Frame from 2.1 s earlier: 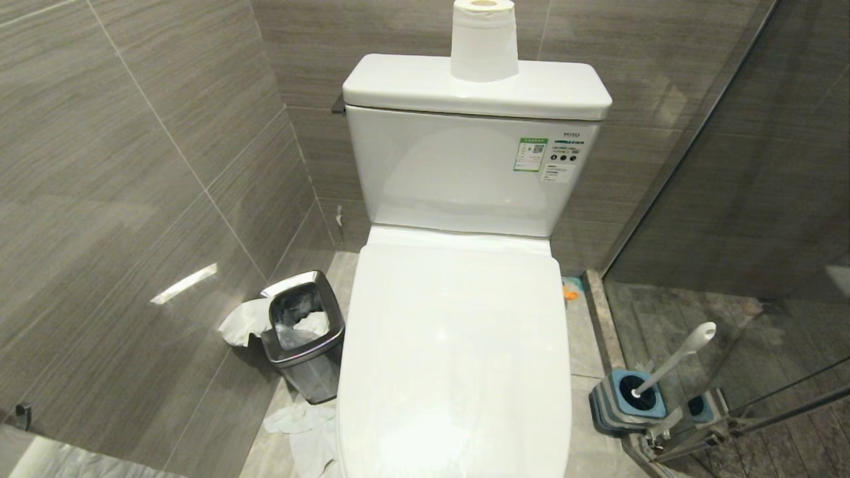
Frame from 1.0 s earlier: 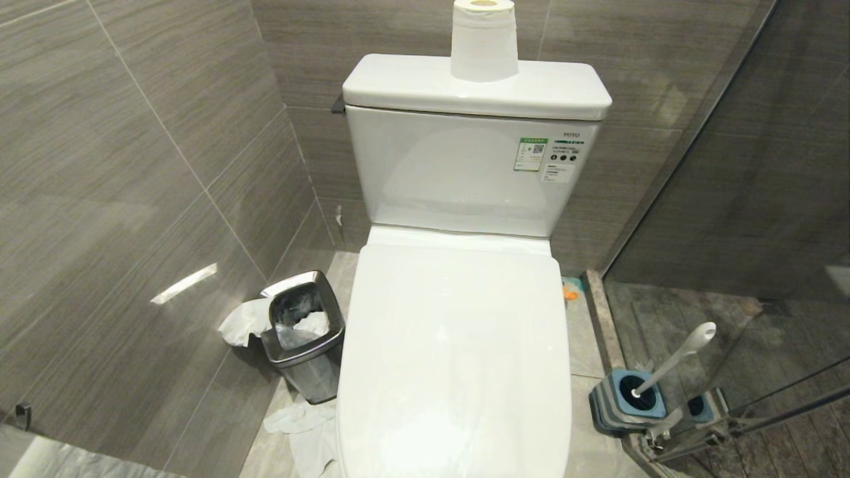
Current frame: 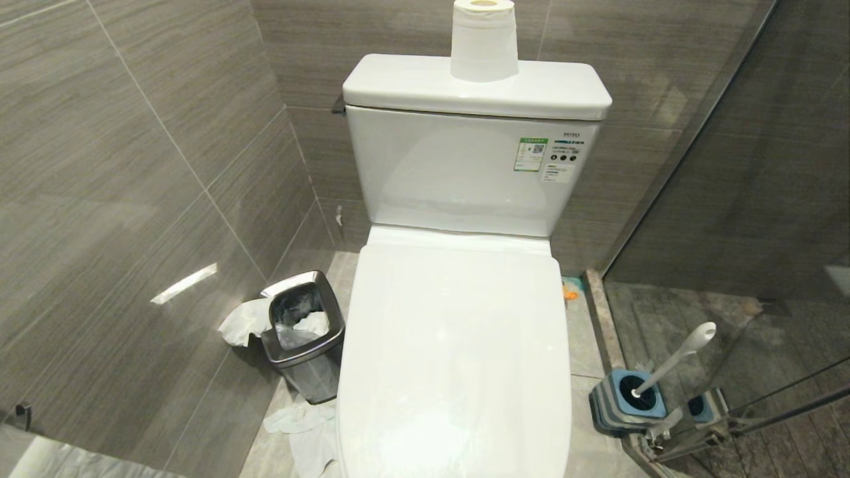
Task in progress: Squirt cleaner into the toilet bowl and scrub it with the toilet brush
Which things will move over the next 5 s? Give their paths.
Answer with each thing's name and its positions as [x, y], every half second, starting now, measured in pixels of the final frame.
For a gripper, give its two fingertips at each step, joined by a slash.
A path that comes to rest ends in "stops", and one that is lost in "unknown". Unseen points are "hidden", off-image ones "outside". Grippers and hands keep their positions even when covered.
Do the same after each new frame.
robot's left gripper: outside outside outside outside outside outside outside outside outside outside [27, 143]/[30, 144]

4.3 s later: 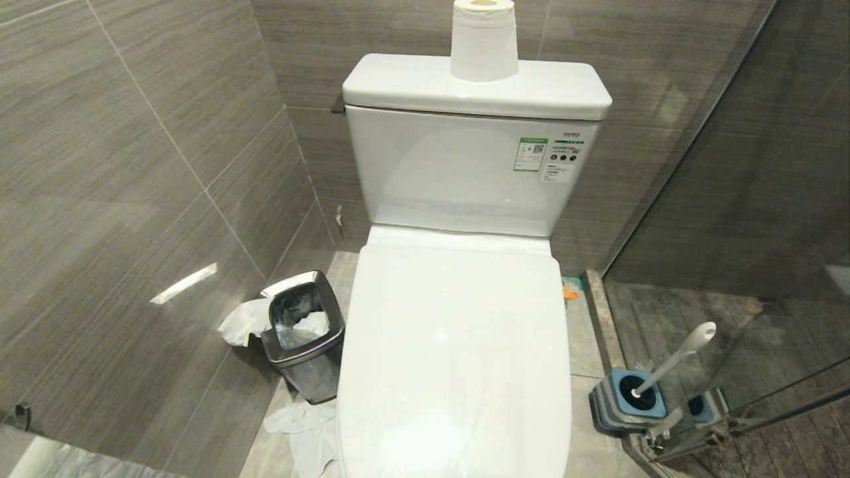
robot's left gripper: outside outside [164, 139]/[166, 140] [239, 209]/[241, 209] [276, 238]/[277, 238] [315, 265]/[315, 264] [311, 290]/[312, 289] [314, 285]/[314, 284] [316, 295]/[317, 294] [324, 315]/[325, 314] [320, 325]/[320, 324]

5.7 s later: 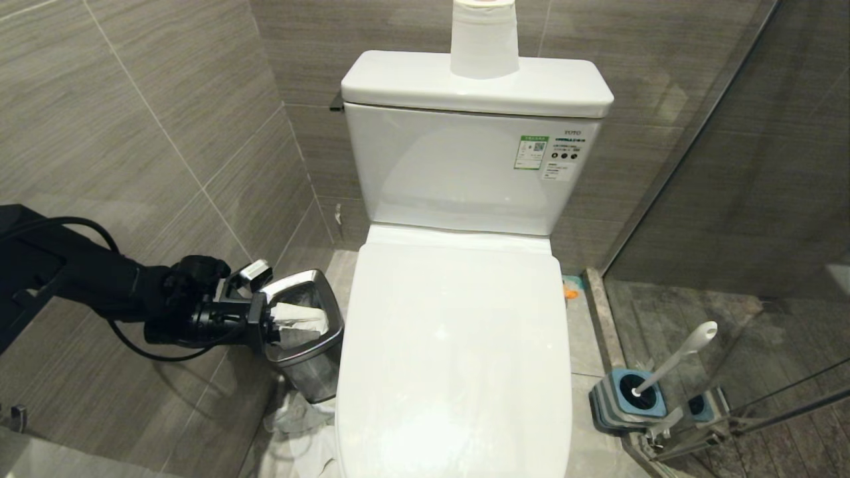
robot's left gripper: [316, 335]/[320, 318] [308, 328]/[311, 307] [306, 332]/[310, 304] [306, 336]/[310, 306] [302, 329]/[303, 299] [295, 341]/[281, 311] [299, 363]/[284, 351] [296, 397]/[280, 387] [300, 417]/[295, 413] [309, 438]/[309, 441] [318, 446]/[322, 454]

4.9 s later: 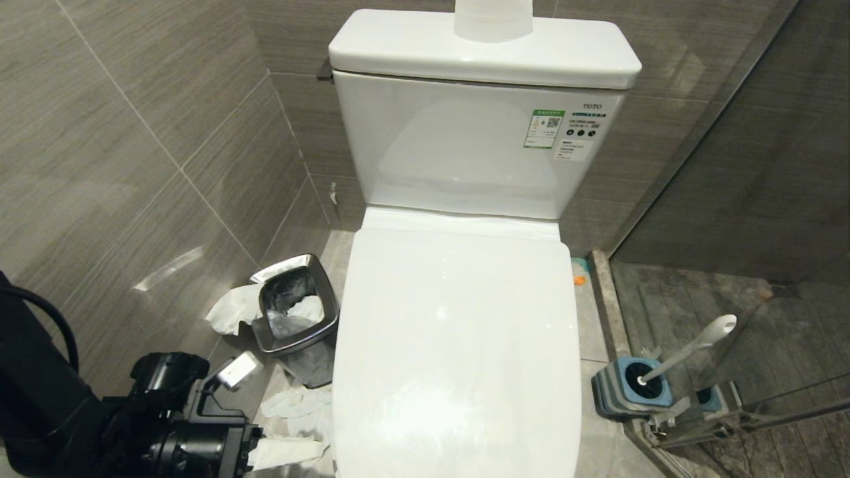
robot's left gripper: [316, 446]/[321, 453] [322, 445]/[328, 455] [326, 448]/[333, 460] [329, 452]/[340, 467] [333, 452]/[346, 470] [336, 455]/[350, 476] [341, 460]/outside [350, 472]/outside [358, 477]/outside [355, 458]/outside [352, 461]/outside

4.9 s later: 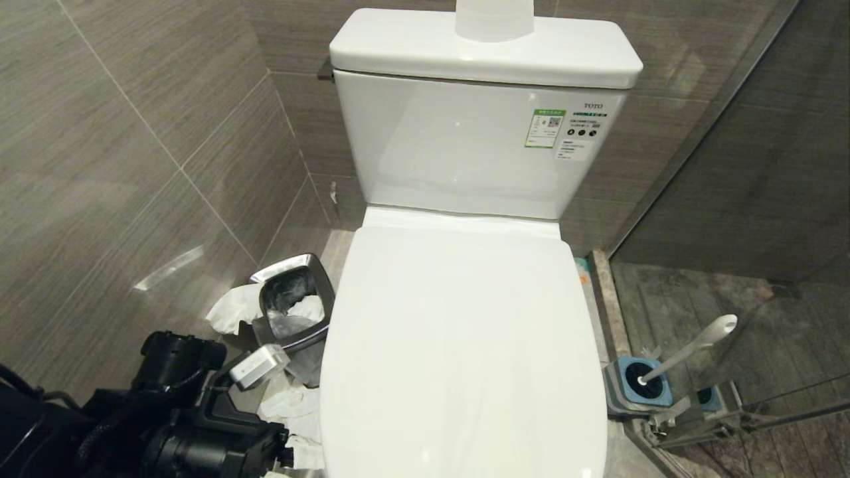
white toilet lid: [464, 372] [466, 371] [468, 368] [471, 366] [474, 361] [477, 348] [480, 331] [482, 317] [484, 290] [486, 262] [489, 223]
white toilet seat ring: hidden hidden hidden hidden [474, 382] [477, 369] [480, 352] [483, 338] [485, 312] [487, 286] [491, 247]
robot's left gripper: [353, 460]/outside [351, 443]/outside [356, 418]/[340, 471] [352, 402]/[334, 451] [352, 365]/[332, 399] [354, 349]/[334, 374] [355, 321]/[334, 335] [352, 313]/[329, 323] [354, 300]/[331, 271] [356, 276]/[332, 202] [355, 248]/[324, 130]

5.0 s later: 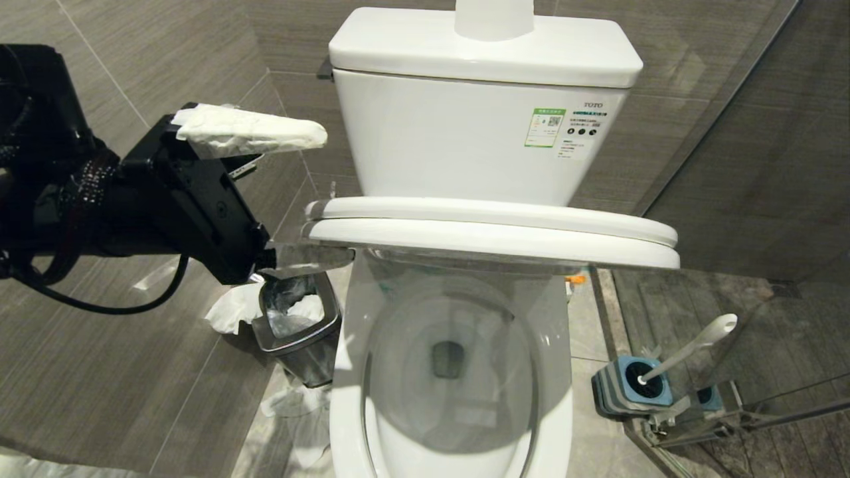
white toilet lid: [489, 223] [491, 188] [494, 149] [492, 125] [489, 106] [486, 97] [484, 93] stops
white toilet seat ring: [491, 247] [494, 202] [494, 158] [492, 132] [489, 113] [486, 103] [484, 99] stops
robot's left gripper: [355, 248]/[324, 130] [351, 198]/[307, 40] [359, 142]/outside [363, 79]/outside [380, 35]/outside [393, 2]/outside [396, 10]/outside [396, 13]/outside [390, 20]/outside [392, 38]/outside [391, 40]/outside

